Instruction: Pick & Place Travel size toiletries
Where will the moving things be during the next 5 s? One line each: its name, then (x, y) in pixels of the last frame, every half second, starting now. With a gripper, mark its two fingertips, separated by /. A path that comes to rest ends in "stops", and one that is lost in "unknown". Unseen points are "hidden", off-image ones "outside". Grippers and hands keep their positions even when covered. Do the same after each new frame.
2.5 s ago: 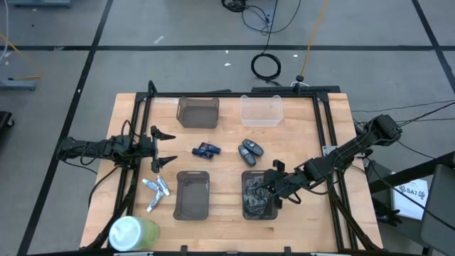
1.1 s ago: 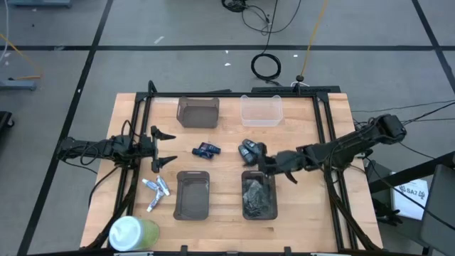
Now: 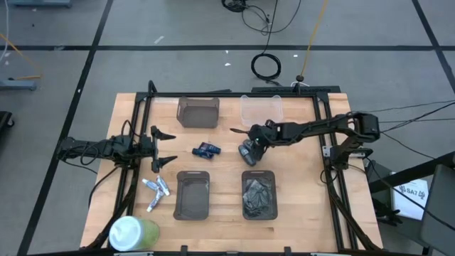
gray roll-on deodorant bottle: (253, 147) (255, 149) hidden hidden (265, 151) (264, 151) (263, 150) (262, 150) (262, 150) (263, 150) (266, 151)
robot's right gripper: (250, 142)/(255, 134) (250, 150)/(255, 141) (259, 153)/(262, 144) (263, 154)/(266, 145) (268, 156)/(271, 148) (267, 156)/(270, 149) (264, 156)/(268, 148) (264, 156)/(268, 148) (264, 156)/(268, 148) (263, 155)/(267, 147) (263, 153)/(266, 145)

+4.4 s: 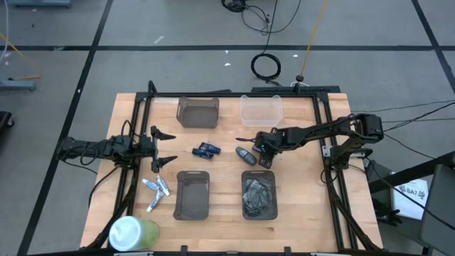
gray roll-on deodorant bottle: (262, 150) (267, 151) (266, 150) (260, 148) (251, 144) (243, 138) (241, 130) (243, 119) (246, 108) (259, 104) (268, 104)
robot's right gripper: (264, 156)/(267, 148) (263, 153)/(266, 145) (263, 151)/(266, 143) (258, 150)/(260, 141) (248, 145)/(250, 136) (240, 139)/(242, 130) (236, 134)/(238, 124) (236, 130)/(240, 120) (243, 110)/(249, 102) (258, 101)/(265, 95) (265, 102)/(272, 97)

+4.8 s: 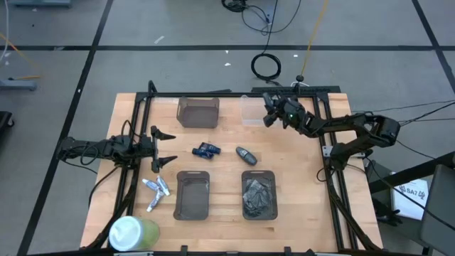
gray roll-on deodorant bottle: (269, 102) (267, 107) (264, 111) stops
gray bin with black bag: (259, 195) (259, 195) (259, 195) (259, 195) (259, 195) (259, 195) (259, 195) (259, 195) (259, 195) (260, 195) (273, 190)
robot's right gripper: (264, 101)/(271, 97) (264, 102)/(272, 97) (263, 104)/(270, 98) (257, 108)/(263, 102) (247, 140)/(246, 131) (249, 163)/(245, 154) (241, 162)/(239, 151) (244, 150)/(247, 139) (243, 159)/(245, 148) stops

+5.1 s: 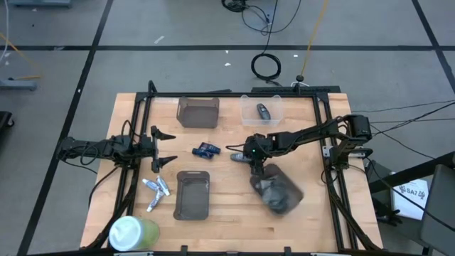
gray roll-on deodorant bottle: (242, 158) (242, 158) (240, 159) (239, 162) (259, 170) (293, 172) (317, 172) (310, 186) (299, 202) (286, 194) (281, 185)
robot's right gripper: (245, 160)/(247, 150) (245, 161)/(246, 152) (244, 161)/(245, 153) (241, 163)/(241, 154) (266, 175)/(264, 166) (298, 171)/(300, 163) (323, 181)/(328, 174) (318, 194)/(322, 187) (309, 210)/(311, 203) (291, 198)/(292, 191) (287, 189)/(290, 183)

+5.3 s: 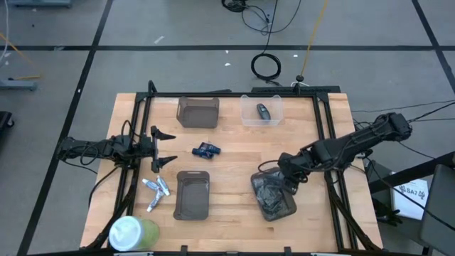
gray roll-on deodorant bottle: (278, 182) (282, 180) (262, 160) (253, 126) (251, 109) (252, 106) (253, 107) (253, 112) (254, 117) stops
robot's right gripper: (283, 182)/(287, 176) (283, 181)/(287, 175) (268, 169)/(268, 162) (255, 127)/(257, 119) (252, 102)/(255, 97) (254, 106)/(258, 102) (256, 110)/(261, 105) (255, 112)/(260, 106) (257, 105)/(262, 99) (280, 123)/(282, 116) (295, 135)/(294, 125)

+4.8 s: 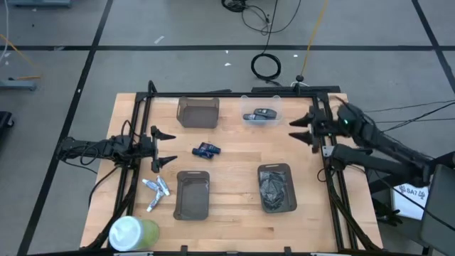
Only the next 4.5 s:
empty gray plastic bin: (192, 195) (192, 195) (192, 195) (192, 195) (192, 195) (192, 195) (192, 195) (192, 195) (185, 192) (179, 190)
robot's left gripper: (177, 138)/(178, 156) (177, 138)/(178, 156) (177, 138)/(178, 156) (177, 139)/(177, 154) (177, 138)/(177, 152) (181, 134)/(182, 150) (199, 133)/(206, 149) (200, 144)/(205, 160) (200, 146)/(205, 162) (201, 149)/(206, 164)
robot's right gripper: (291, 131)/(290, 122) (301, 138)/(300, 128) (290, 134)/(291, 126) stops

